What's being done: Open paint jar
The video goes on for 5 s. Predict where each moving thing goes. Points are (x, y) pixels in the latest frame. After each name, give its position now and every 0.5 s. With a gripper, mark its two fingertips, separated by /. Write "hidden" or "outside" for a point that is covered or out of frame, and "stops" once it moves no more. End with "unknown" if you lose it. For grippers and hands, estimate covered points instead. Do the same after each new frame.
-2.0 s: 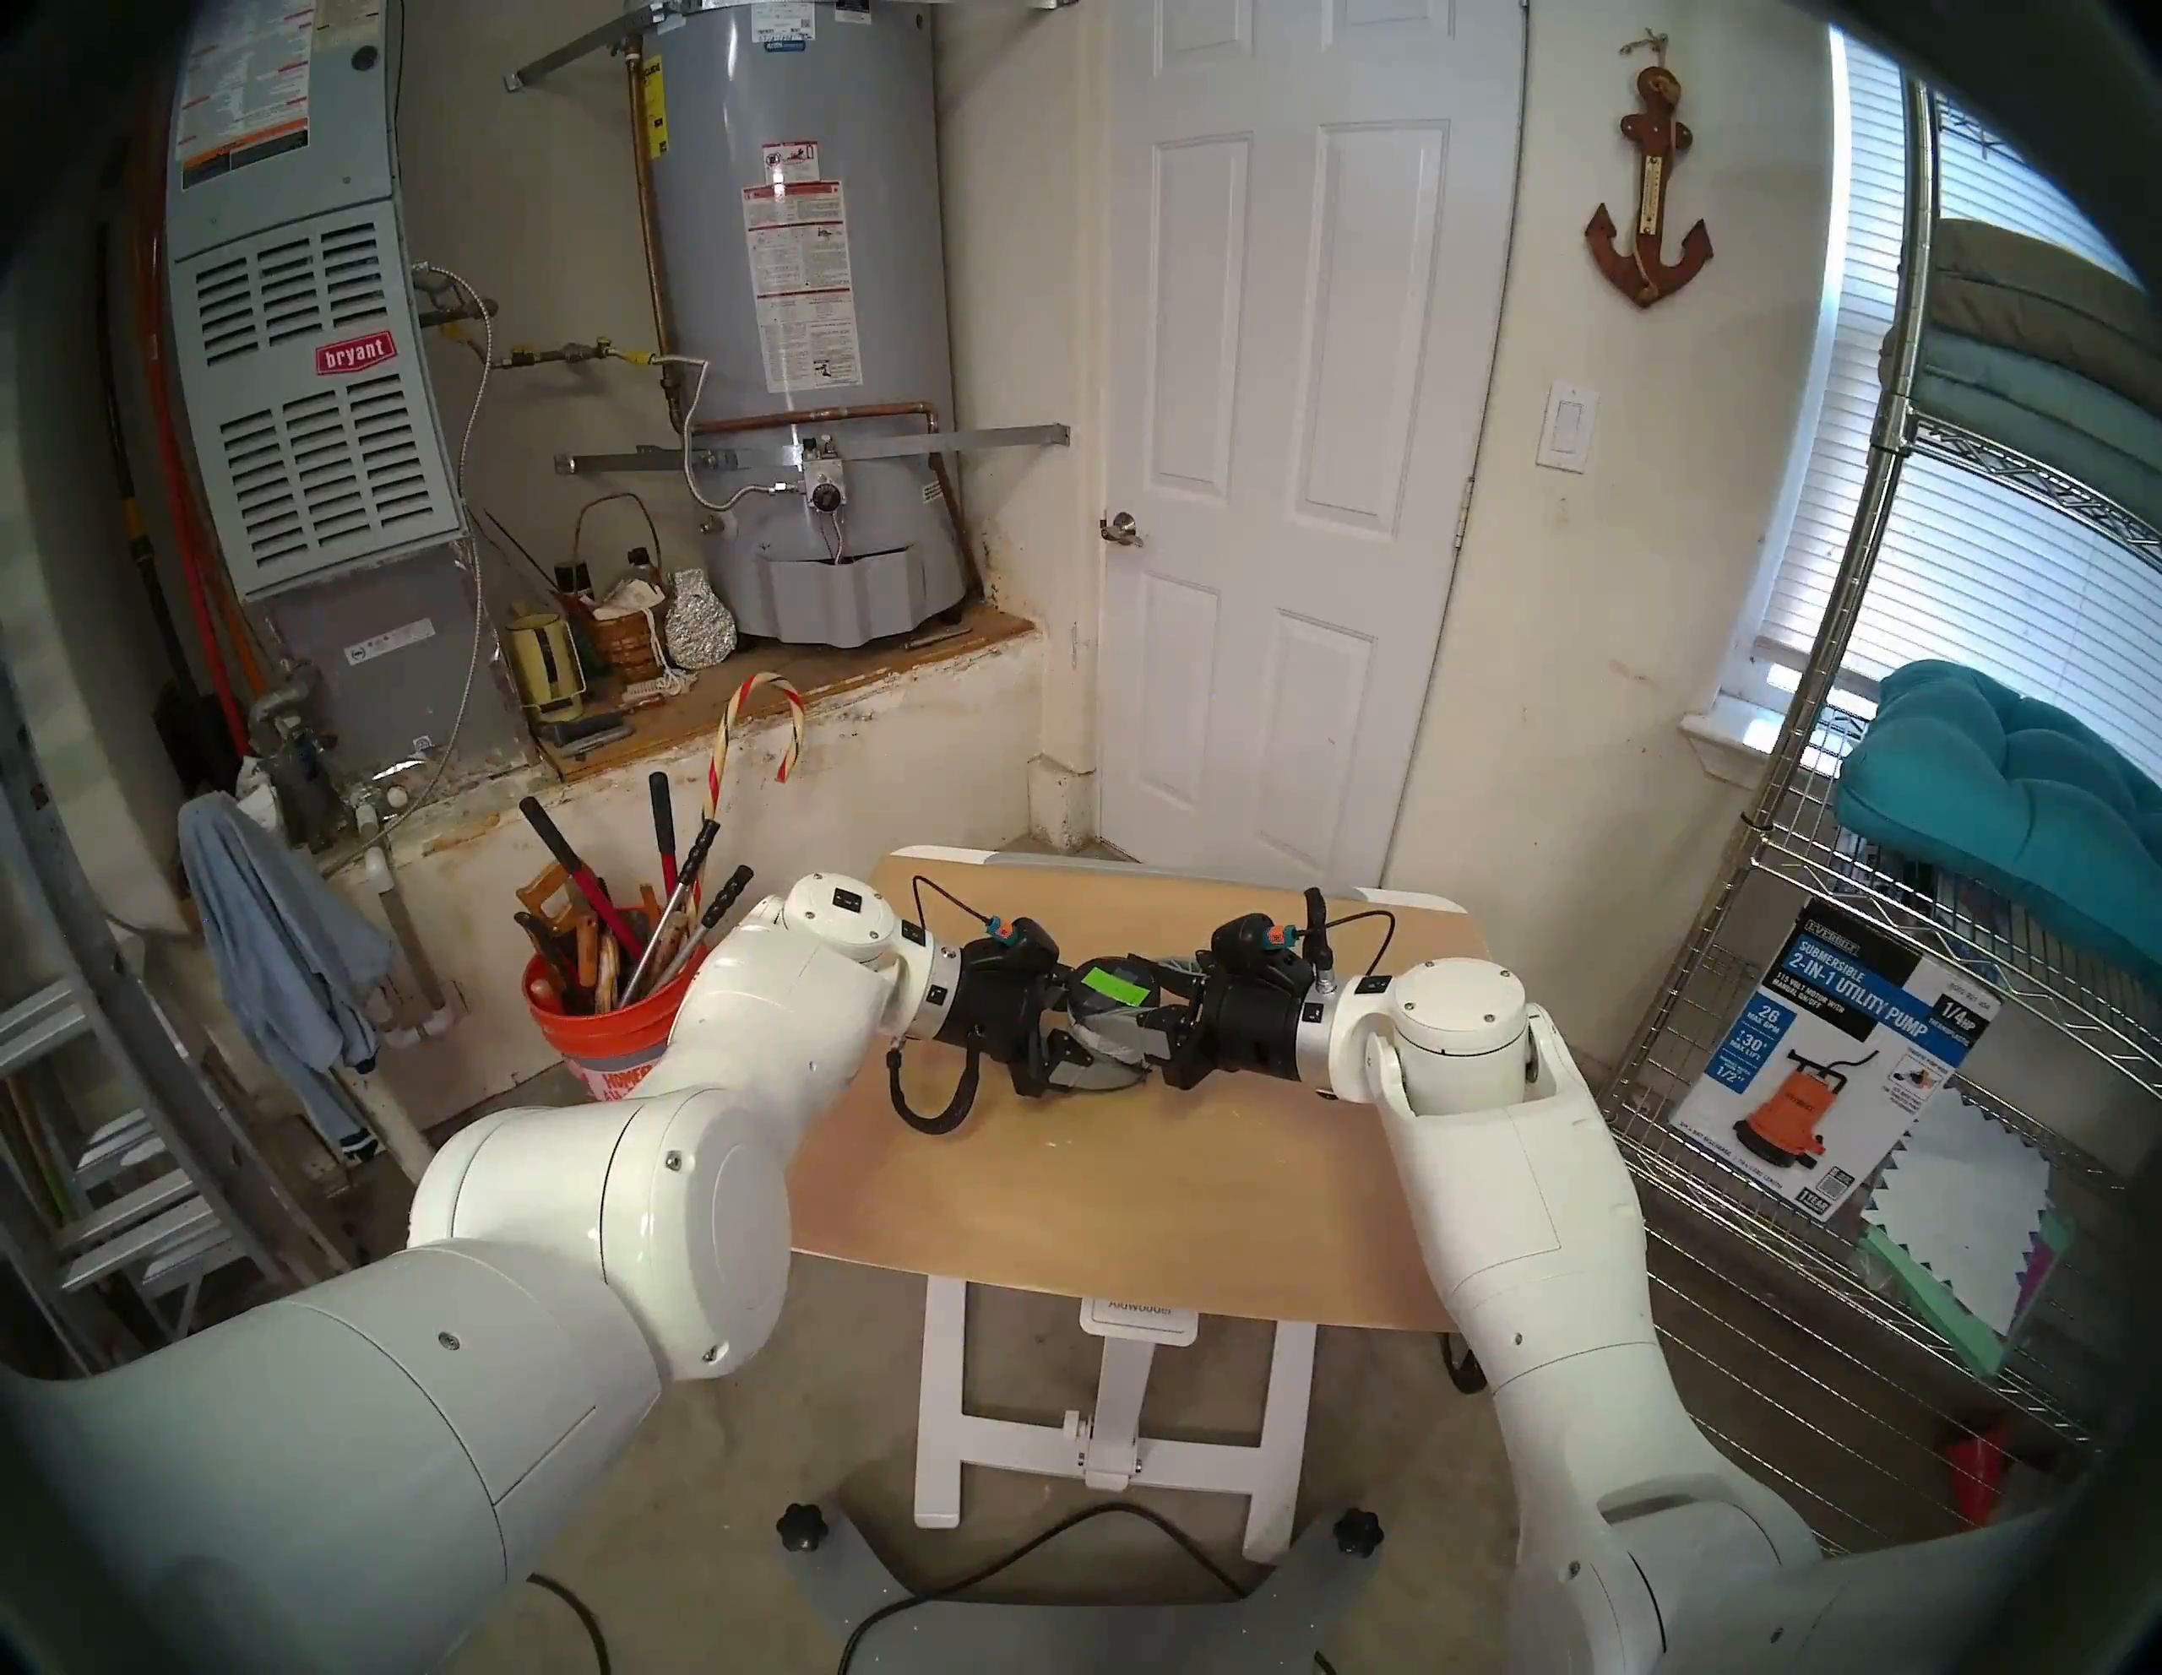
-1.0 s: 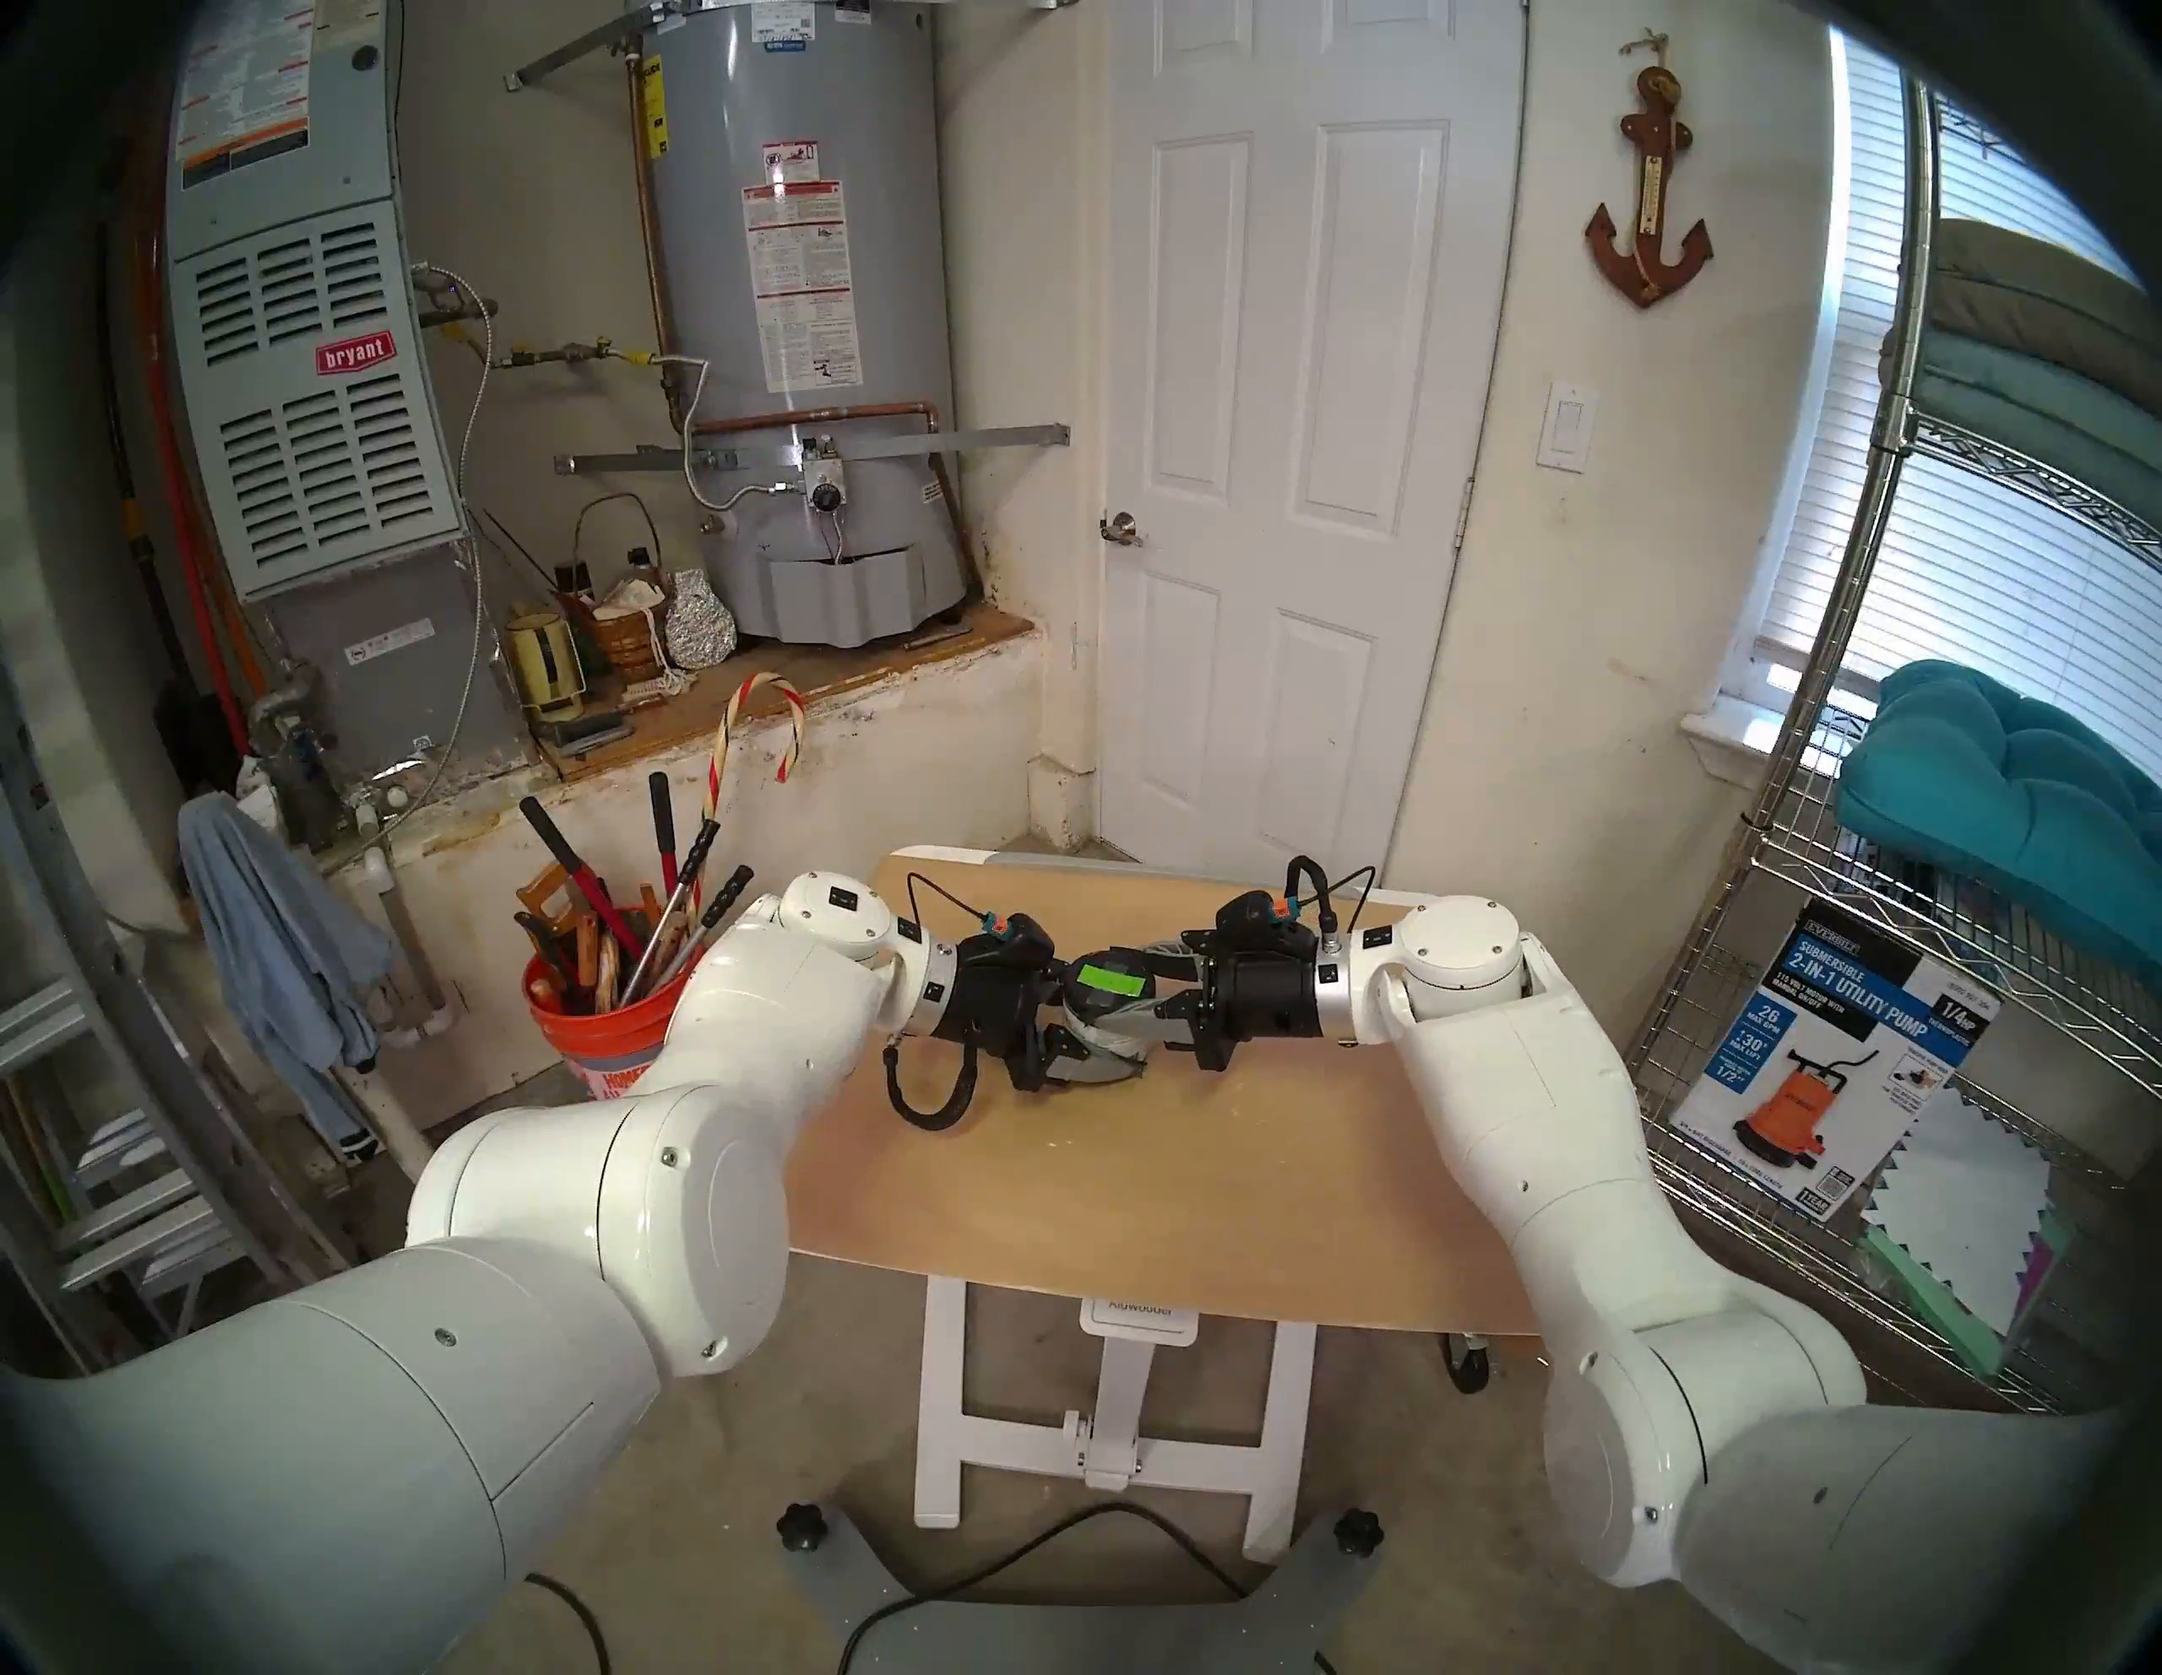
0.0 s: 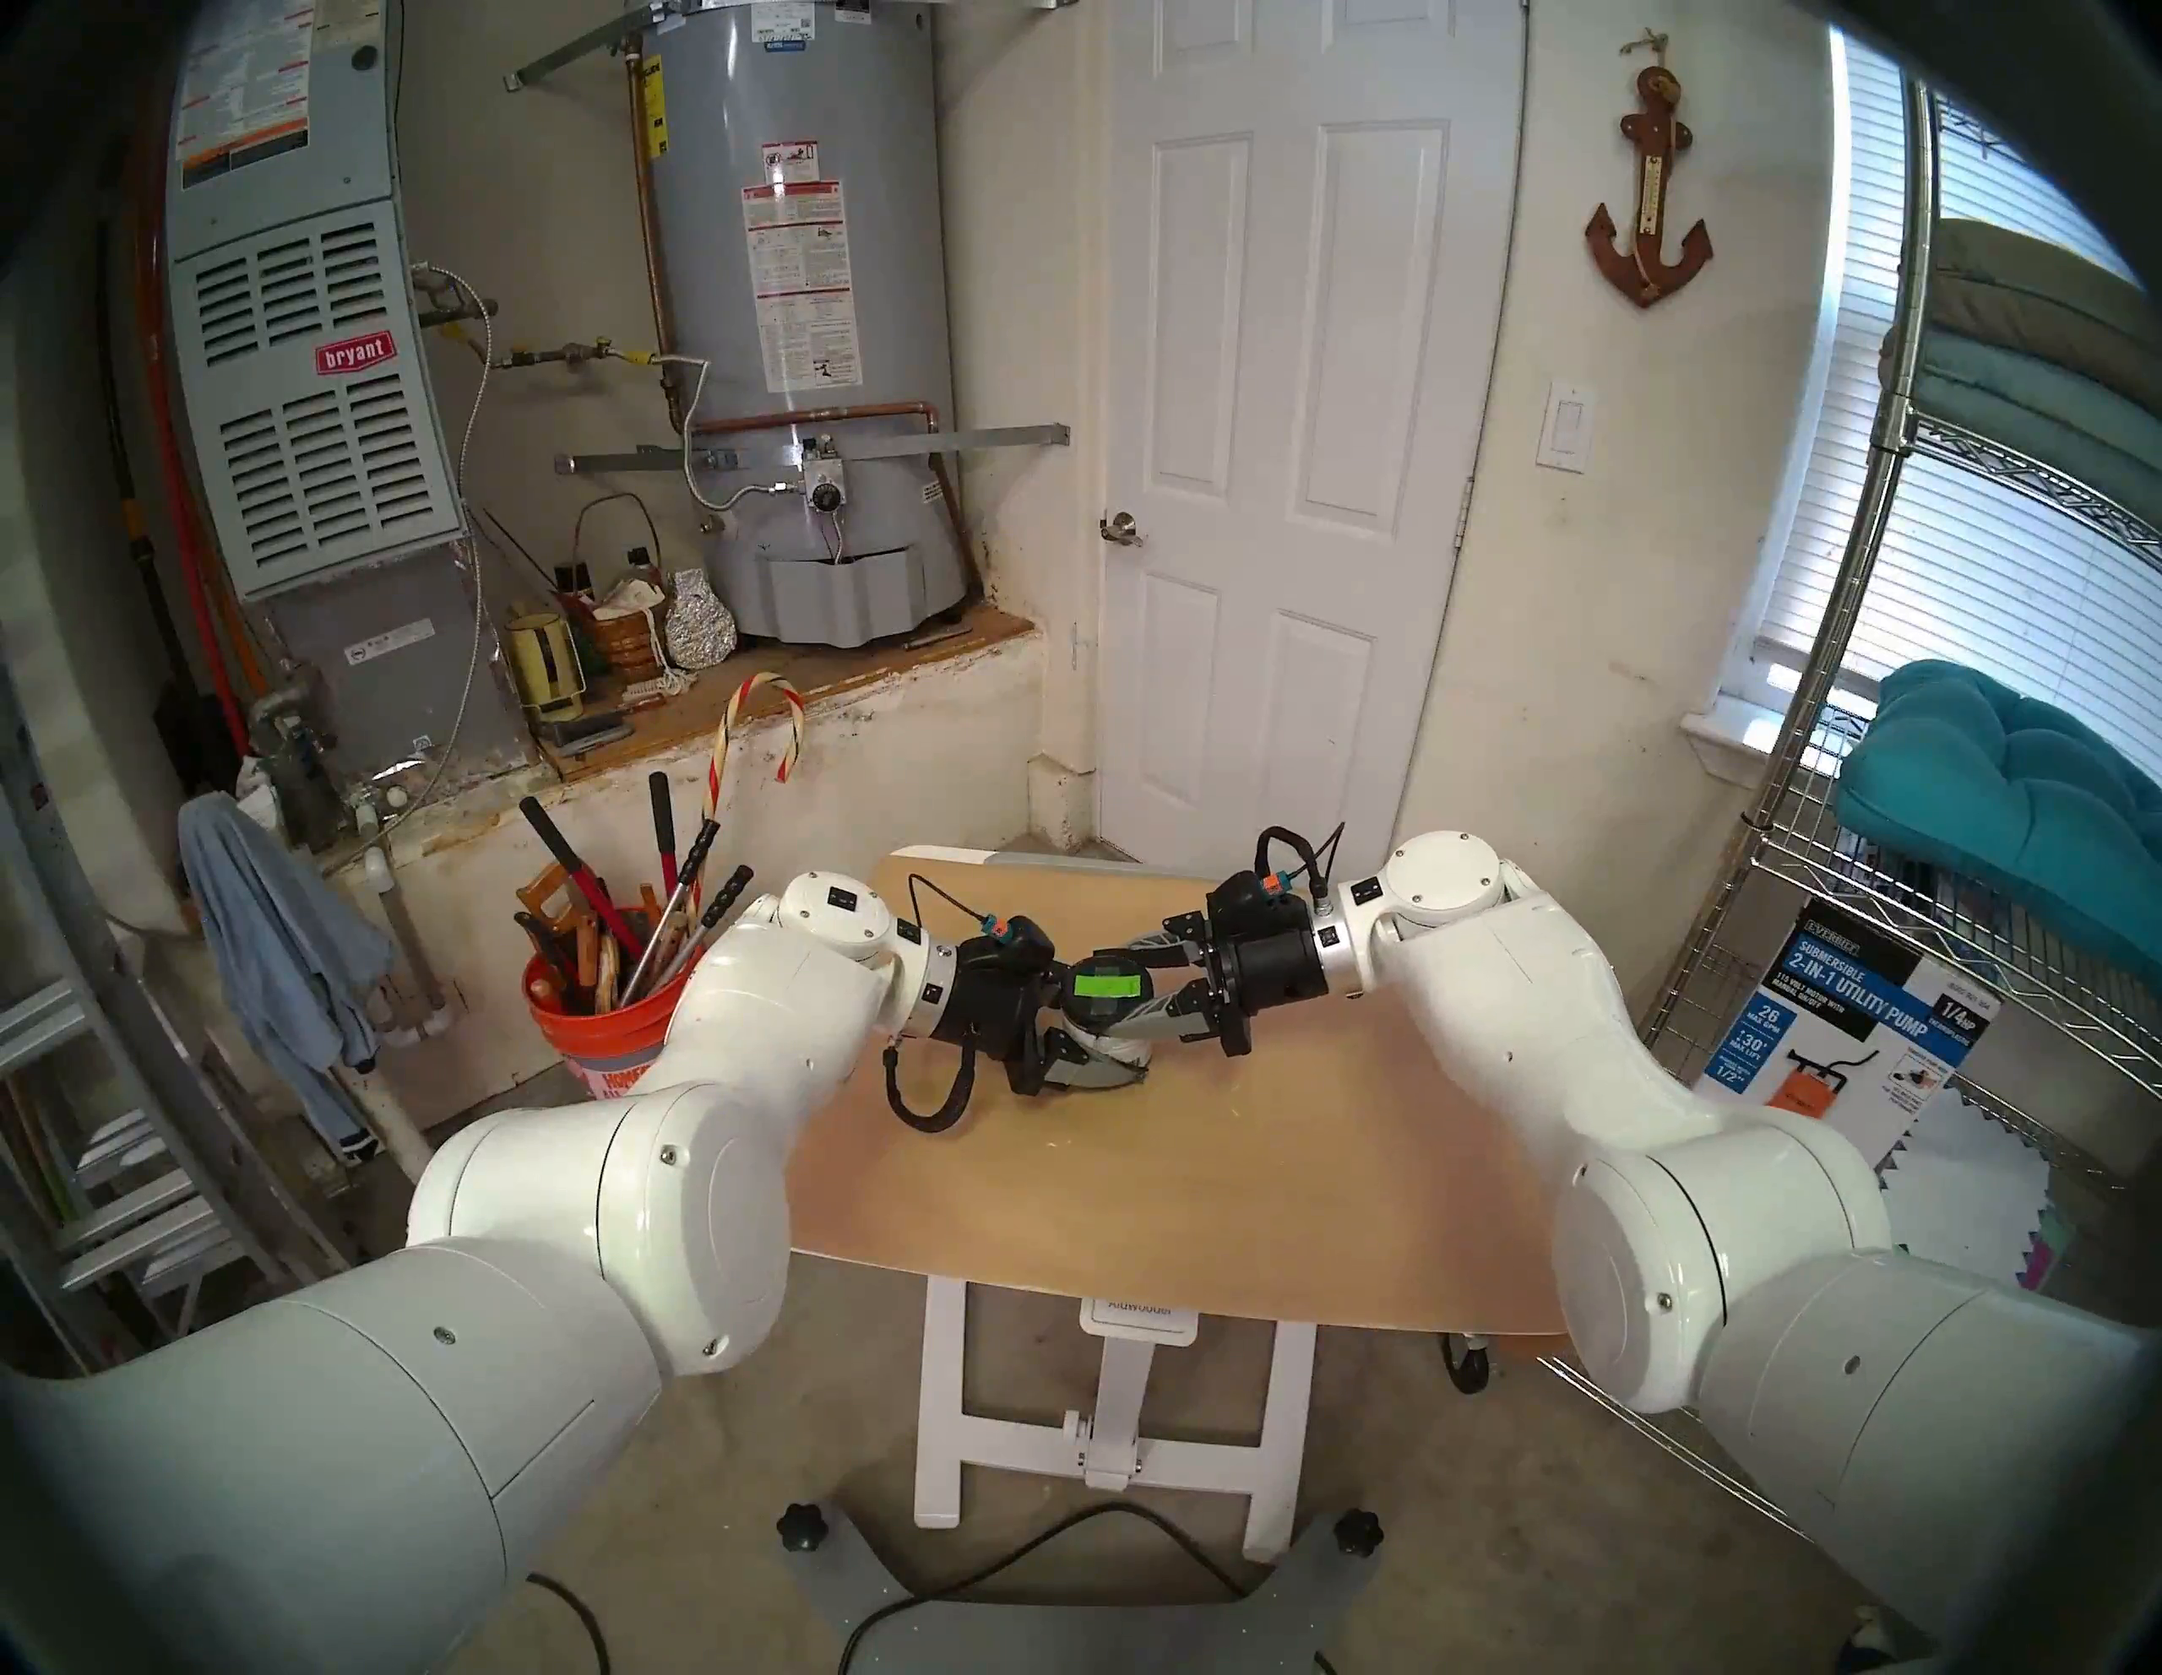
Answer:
robot's right gripper: (1105, 976)/(1104, 1018) (1105, 976)/(1106, 1018) (1099, 971)/(1100, 1013) (1084, 962)/(1087, 1006) (1084, 943)/(1088, 1022) (1108, 946)/(1105, 1017) (1144, 928)/(1133, 981) (1158, 911)/(1136, 953) (1228, 971)/(1211, 1009) (1215, 970)/(1200, 1014) (1175, 963)/(1159, 1015)

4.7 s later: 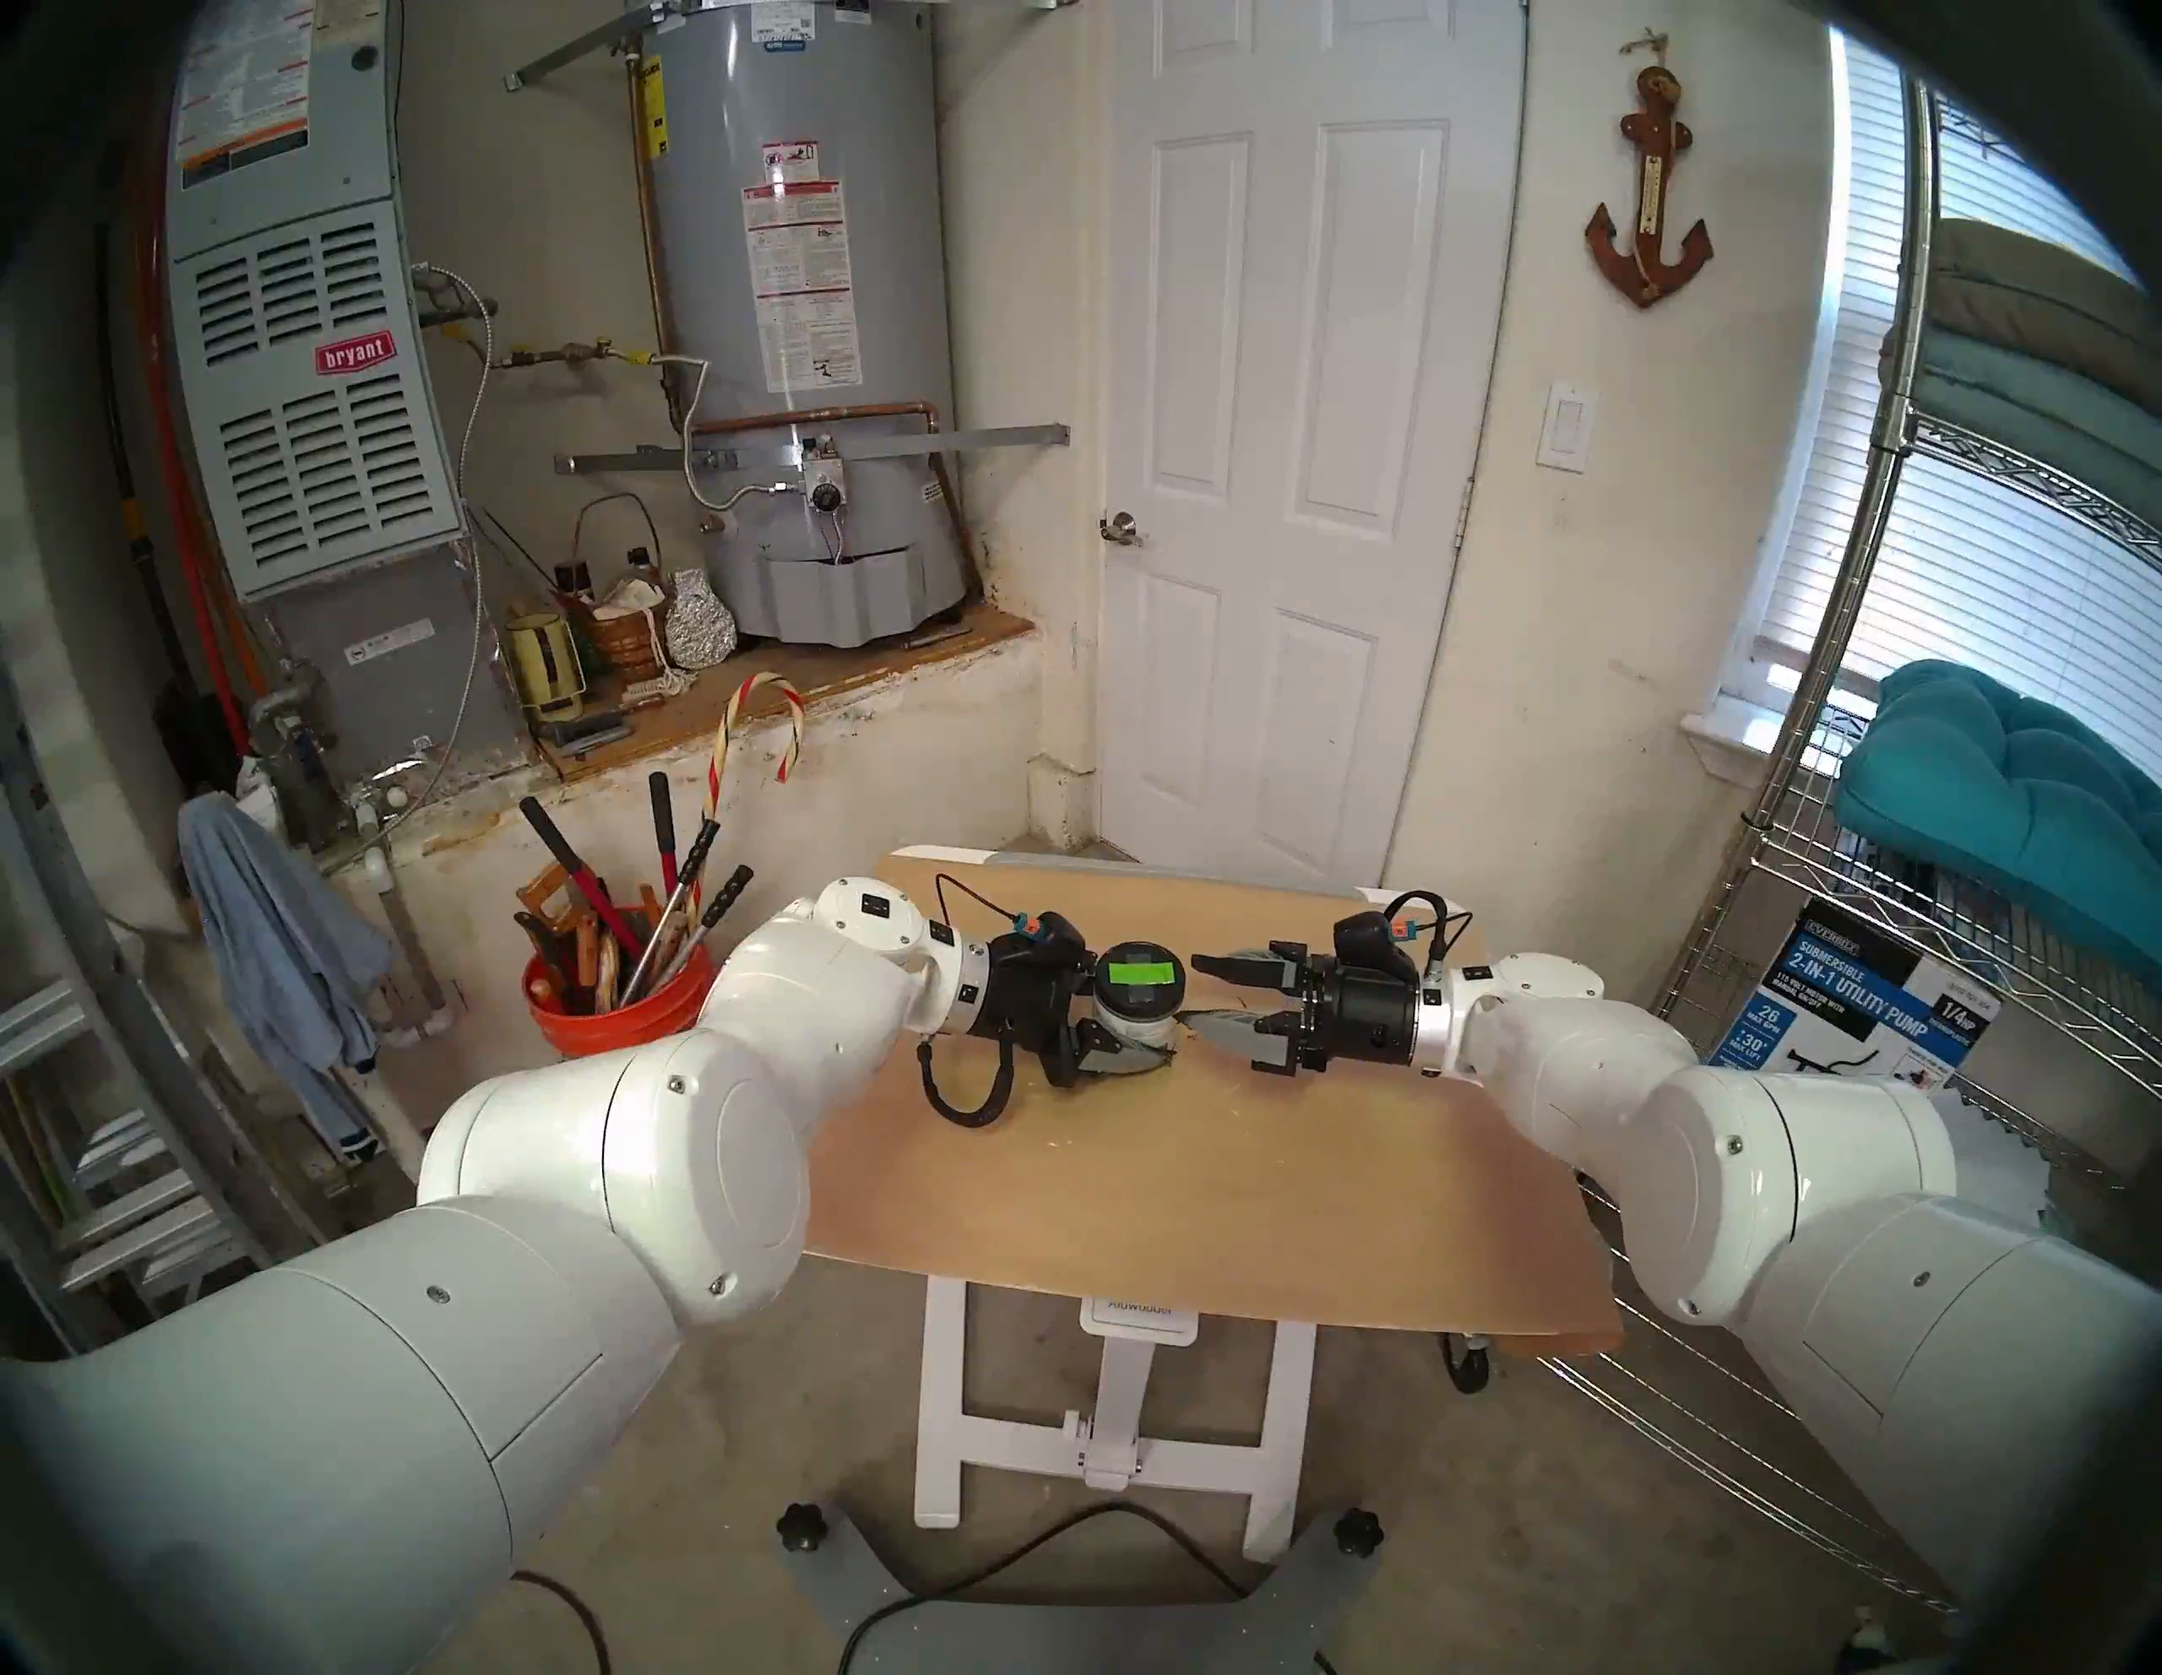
robot's right gripper: (1195, 970)/(1180, 1017) (1173, 954)/(1153, 1008) (1169, 946)/(1144, 1000) (1166, 939)/(1136, 993) (1159, 929)/(1126, 986) (1163, 920)/(1127, 978) (1158, 918)/(1121, 977) (1145, 923)/(1109, 982) (1116, 935)/(1082, 996) stops

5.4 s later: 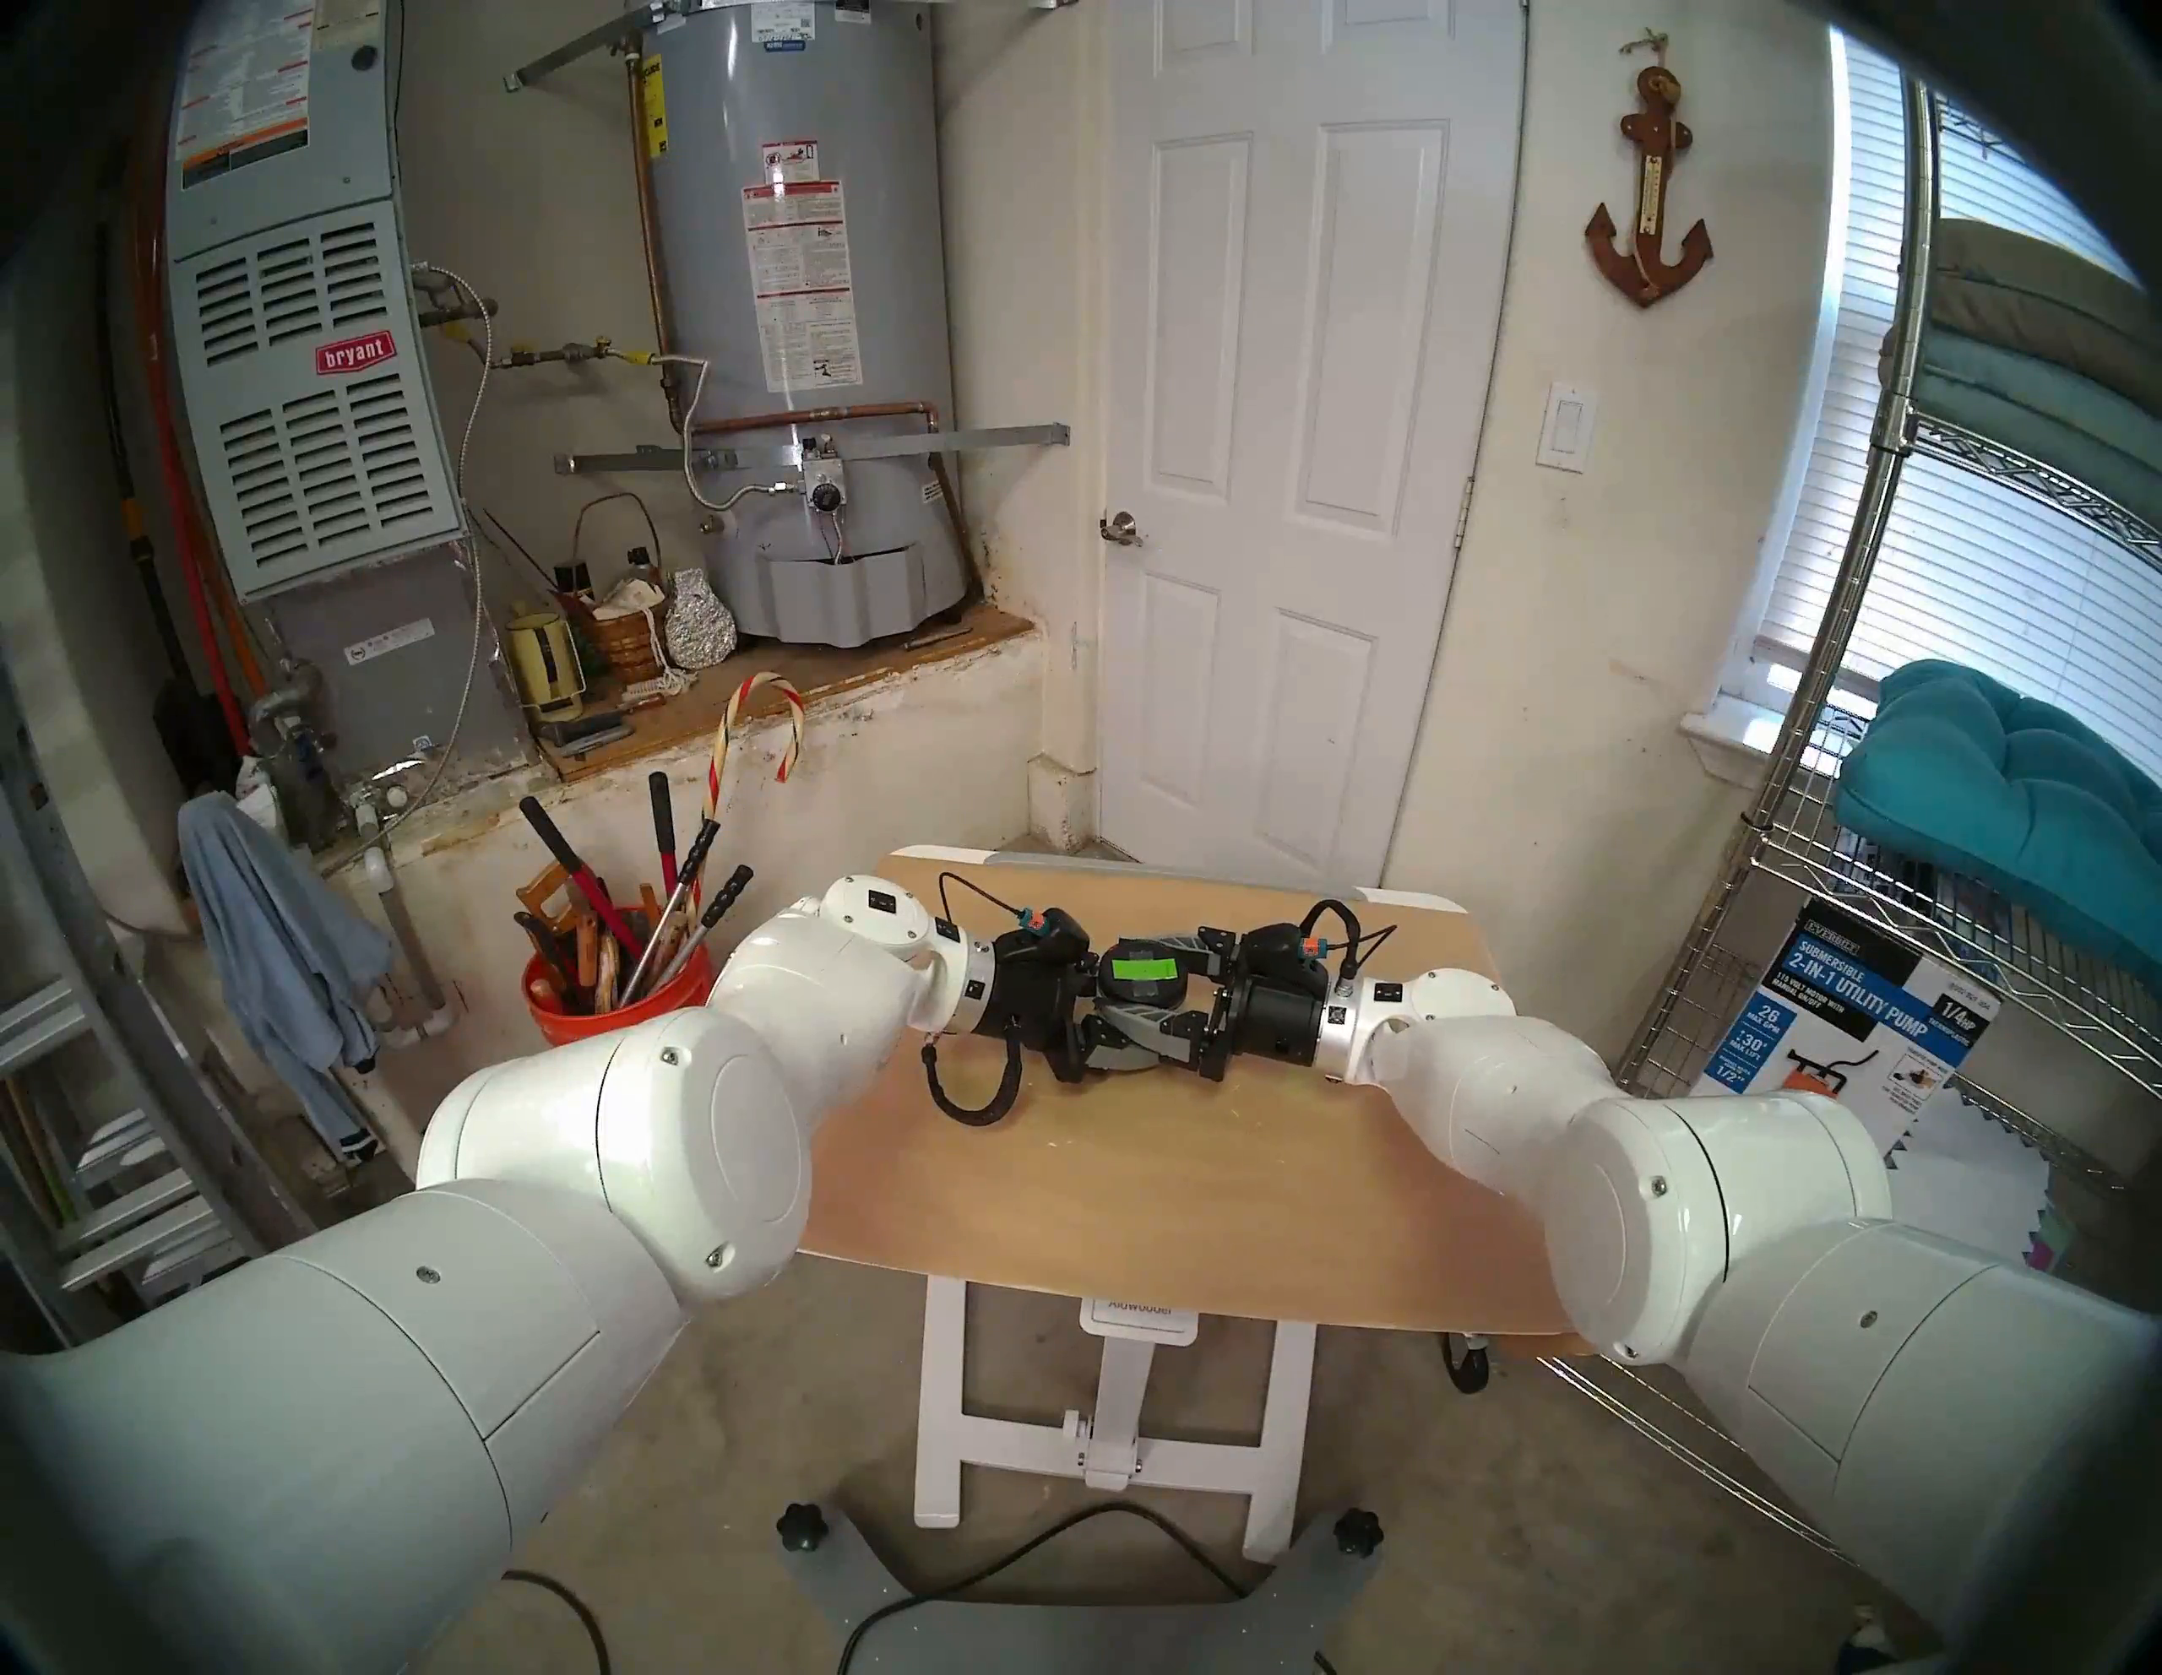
robot's right gripper: (1126, 953)/(1102, 1002) (1134, 947)/(1105, 1007) (1136, 945)/(1106, 1003) (1130, 943)/(1109, 983) (1125, 947)/(1107, 981) (1128, 945)/(1111, 980) (1115, 945)/(1100, 984) (1106, 947)/(1093, 989) (1105, 947)/(1093, 990) (1118, 930)/(1100, 997) (1157, 917)/(1138, 972)

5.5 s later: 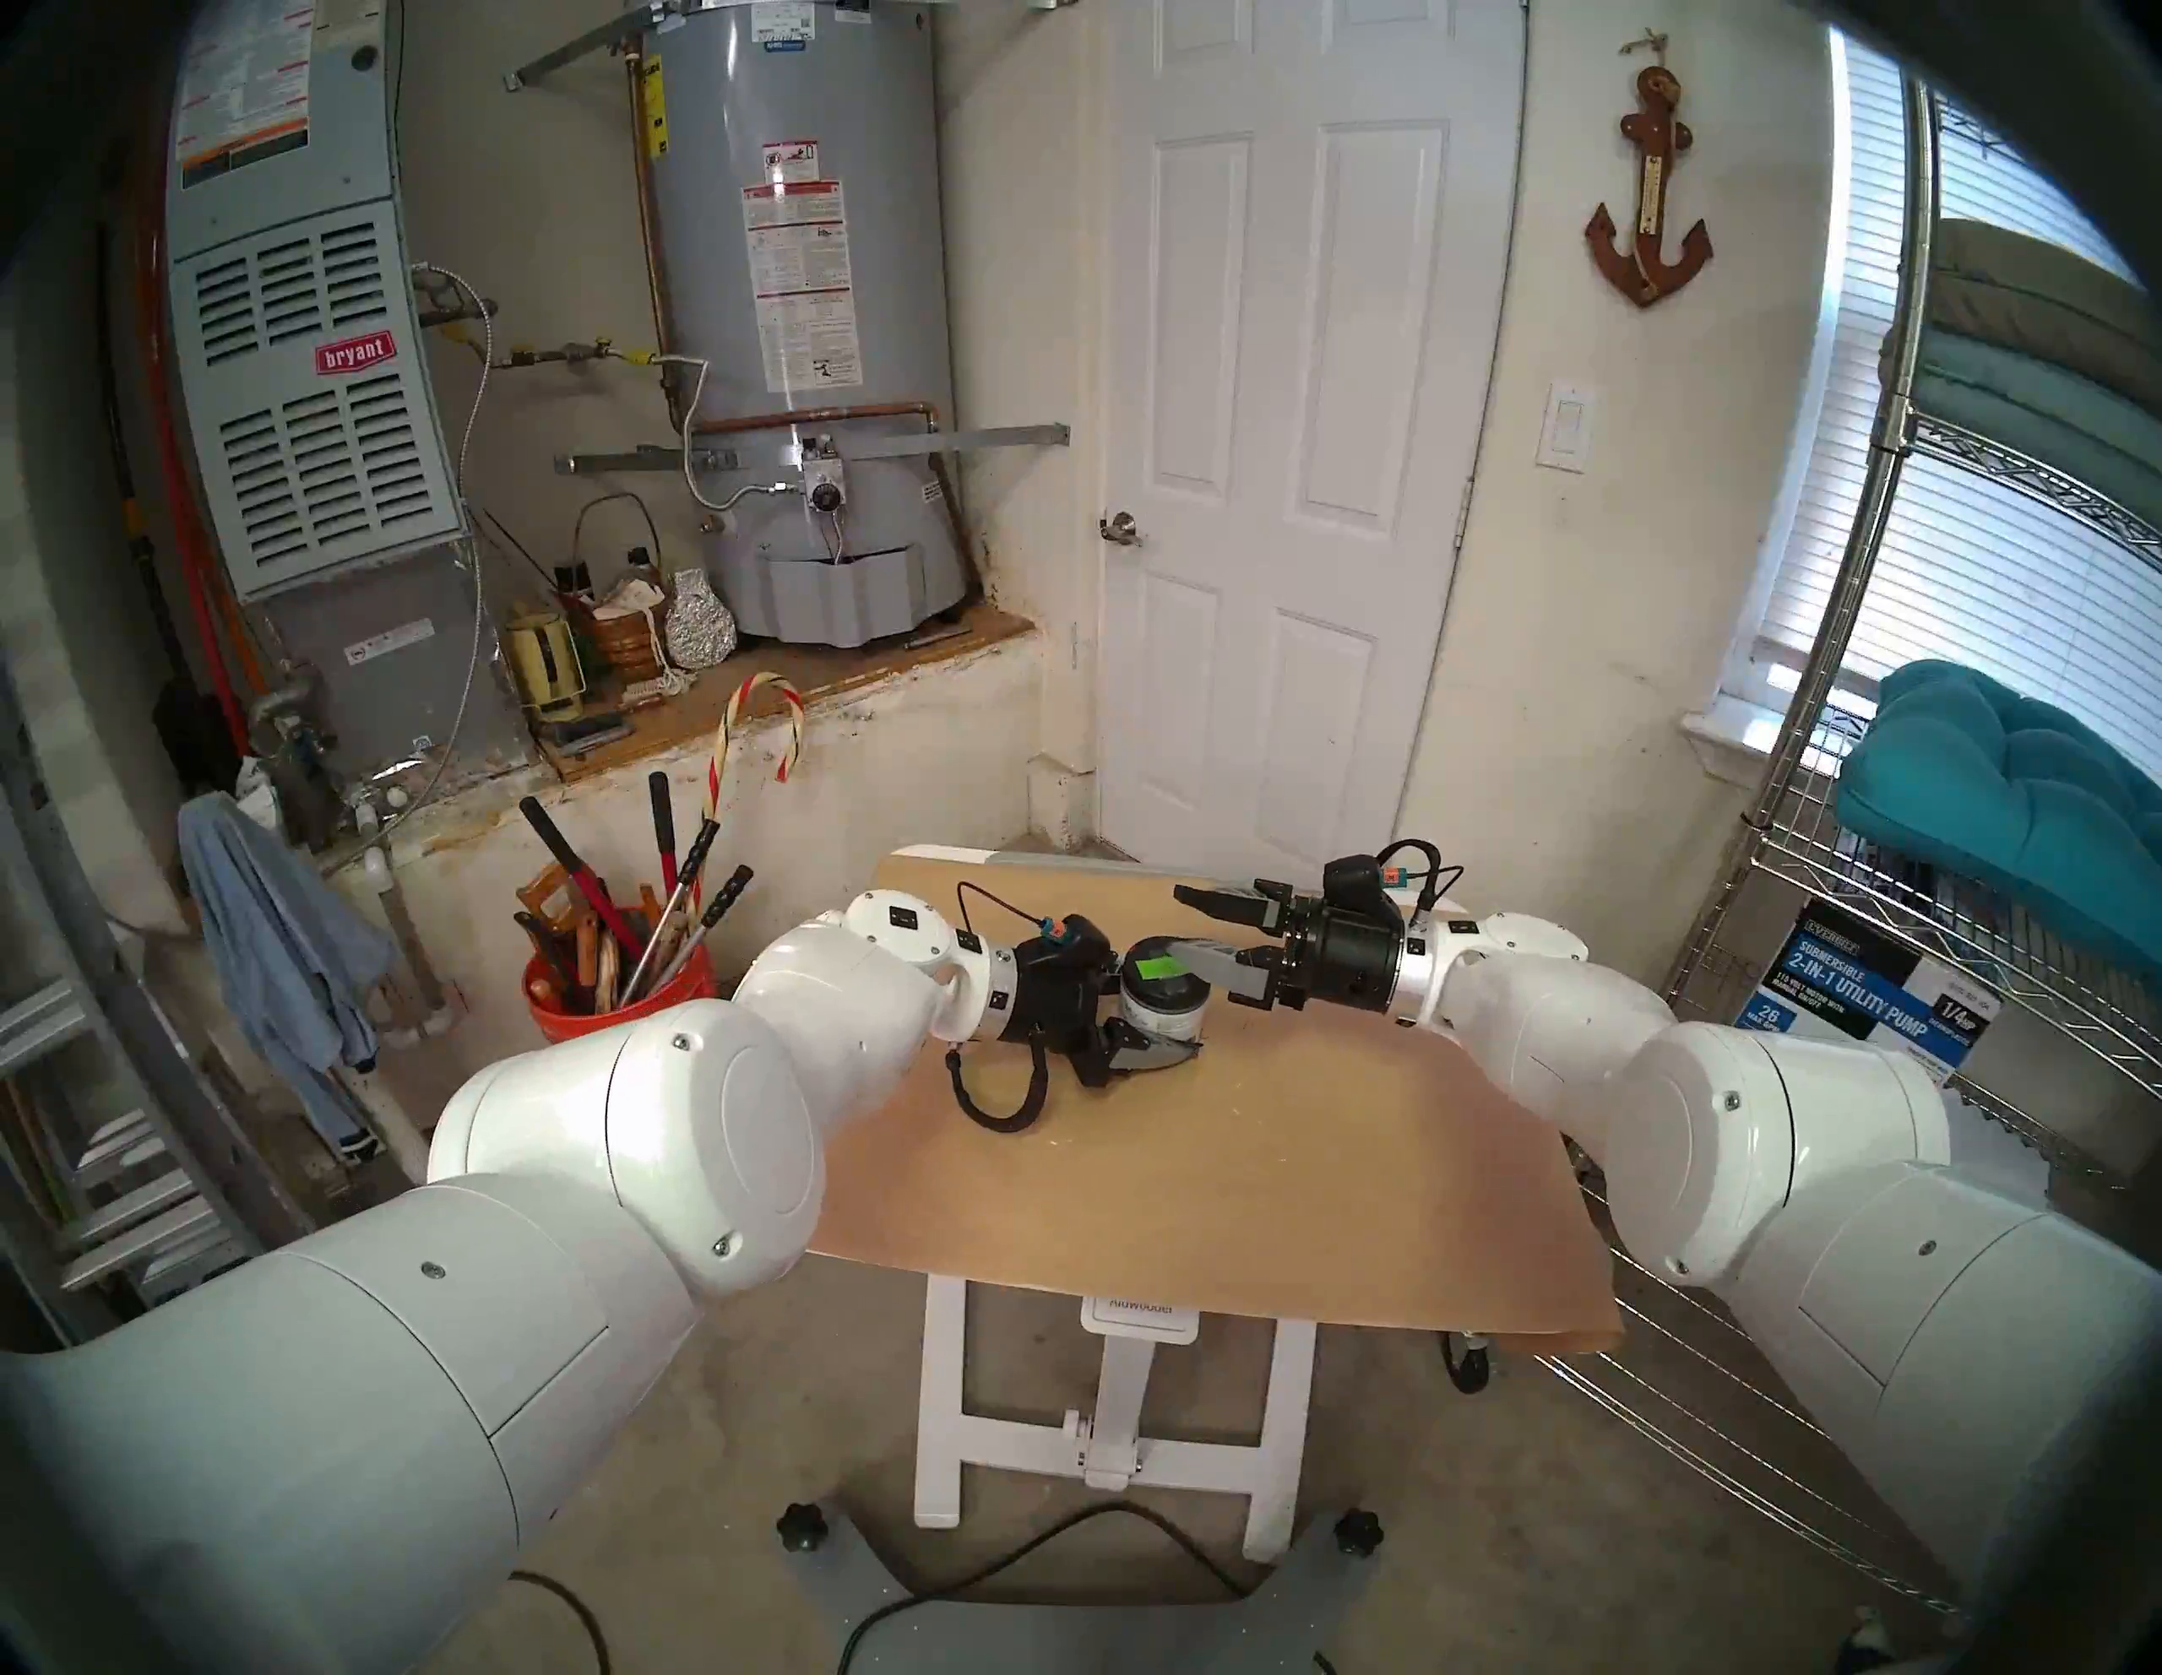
small white paint jar: (1162, 1013) (1175, 996) (1172, 983) (1165, 973) (1158, 967) stops
black jar lid with green tape: (1166, 973) (1179, 959) (1175, 946) (1168, 936) (1161, 930) stops
robot's left gripper: (1169, 1002)/(1187, 1045) (1178, 986)/(1201, 1028) (1173, 975)/(1199, 1015) (1162, 967)/(1191, 1005) (1155, 961)/(1184, 998) stops
robot's right gripper: (1181, 899)/(1163, 942) (1180, 903)/(1162, 939) (1168, 899)/(1147, 938) (1180, 887)/(1148, 930) (1182, 881)/(1142, 926) (1176, 883)/(1136, 932) (1167, 897)/(1130, 950) stops

